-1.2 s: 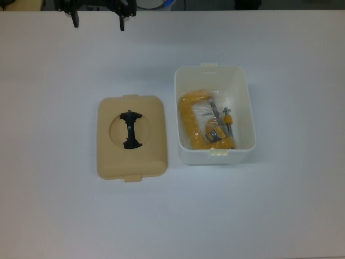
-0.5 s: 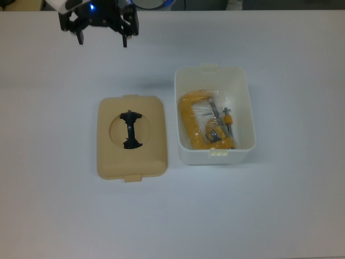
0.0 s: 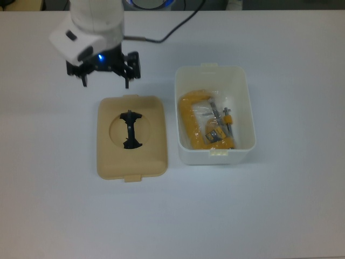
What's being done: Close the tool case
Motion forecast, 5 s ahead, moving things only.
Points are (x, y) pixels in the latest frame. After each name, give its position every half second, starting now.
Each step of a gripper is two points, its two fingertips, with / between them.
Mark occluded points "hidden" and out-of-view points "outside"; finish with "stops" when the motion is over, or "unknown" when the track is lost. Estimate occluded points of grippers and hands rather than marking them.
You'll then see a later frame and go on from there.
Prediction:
tan case lid with black handle: (132, 138) (132, 138) (132, 137) (132, 137) (124, 128) (111, 91) (142, 81) (189, 90) (208, 98) (208, 105) (211, 104)
gripper: (88, 84)/(126, 86) (112, 109)/(146, 110) (125, 122)/(150, 123) (130, 123)/(137, 124) (124, 120)/(128, 120) (90, 57)/(95, 57) (135, 59)/(140, 59) (197, 65)/(201, 65) (210, 78)/(214, 78) (210, 85)/(214, 85) (213, 84)/(217, 84)

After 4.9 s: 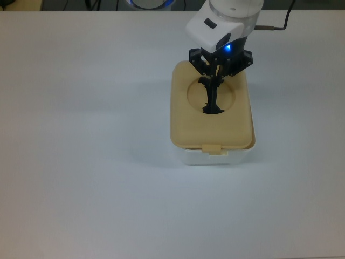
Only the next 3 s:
gripper: (212, 84)/(217, 84) (212, 84)/(220, 85) (202, 83)/(232, 84) (170, 51)/(211, 53) (102, 11)/(146, 15) (99, 4)/(142, 9) (91, 0)/(134, 6)

